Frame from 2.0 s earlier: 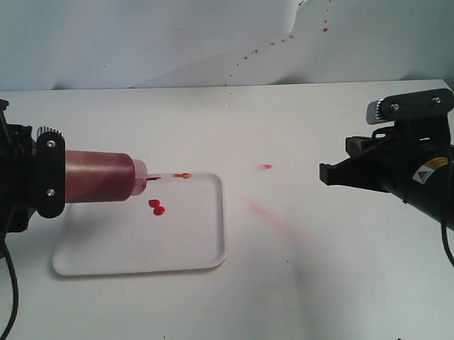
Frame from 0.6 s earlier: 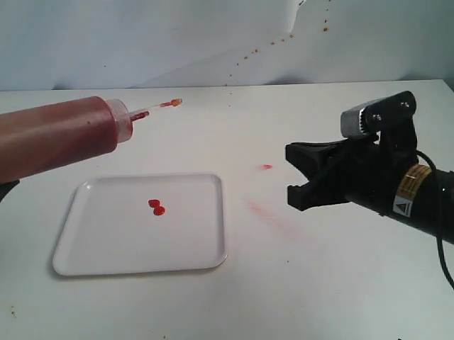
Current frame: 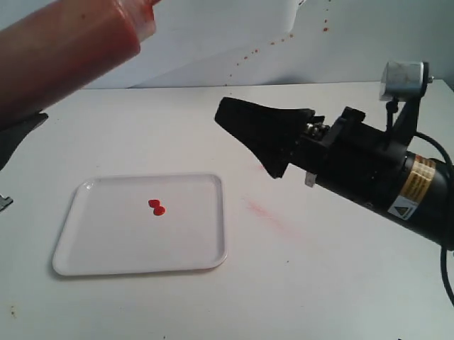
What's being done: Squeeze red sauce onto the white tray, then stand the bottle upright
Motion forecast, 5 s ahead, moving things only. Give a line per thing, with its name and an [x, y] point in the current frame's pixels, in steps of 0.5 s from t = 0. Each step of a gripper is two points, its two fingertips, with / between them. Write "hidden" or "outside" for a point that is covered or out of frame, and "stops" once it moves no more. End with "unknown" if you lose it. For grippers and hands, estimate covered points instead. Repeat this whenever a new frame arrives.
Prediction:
red sauce squeeze bottle: [60, 52] [119, 62] [194, 99] [193, 106] [190, 110] [194, 129] [202, 142] [214, 146] [227, 153] [247, 156] [291, 134]
robot's left gripper: outside/[40, 115] [82, 70]/[133, 122] [159, 120]/[193, 173] [171, 134]/[203, 184] [171, 137]/[202, 186] [174, 154]/[203, 201] [198, 169]/[224, 211] [221, 172]/[244, 211] [226, 174]/[248, 211] [217, 162]/[251, 214] [215, 162]/[250, 210]
robot's right gripper: [219, 110]/[254, 114] [108, 111]/[170, 68] [125, 90]/[193, 51] [147, 90]/[191, 67] [144, 98]/[190, 67] [148, 123]/[192, 88] [163, 145]/[204, 110] [182, 151]/[221, 118] [195, 148]/[235, 118] [204, 155]/[243, 125] [255, 121]/[297, 103]

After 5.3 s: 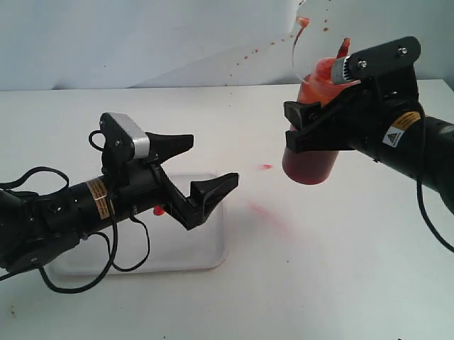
red sauce squeeze bottle: [318, 120] [306, 135] [306, 136] [310, 140] [293, 135] [276, 130] [270, 134] [282, 149] [292, 160] stops
robot's left gripper: [195, 141]/[238, 177] [131, 84]/[190, 105] [125, 82]/[185, 100] [123, 82]/[184, 100] [119, 82]/[181, 98] stops
robot's right gripper: [287, 108]/[330, 93] [278, 124]/[318, 108] [278, 126]/[317, 109] [286, 128]/[326, 118] [263, 89]/[301, 81] [237, 98]/[271, 88] [251, 121]/[285, 107] [267, 151]/[302, 138] [267, 149]/[302, 135] [256, 144]/[311, 123] [257, 132]/[314, 111]

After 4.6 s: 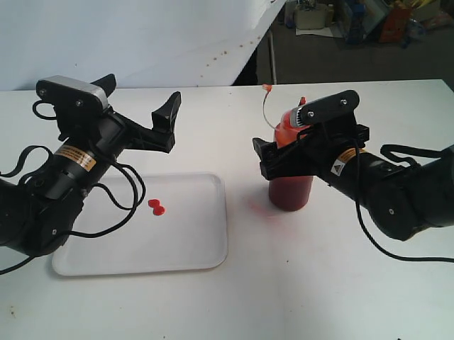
robot's left gripper: [117, 81]/[179, 98] [117, 81]/[179, 98] [117, 81]/[179, 98] [117, 81]/[179, 98] [118, 81]/[179, 98] [118, 78]/[180, 96] [69, 35]/[145, 54] outside/[109, 12] [100, 14]/[101, 15] [37, 9]/[37, 9] outside
robot's right gripper: [256, 144]/[311, 123] [259, 128]/[317, 107] [240, 116]/[297, 96] [261, 35]/[334, 12] outside outside outside outside stops

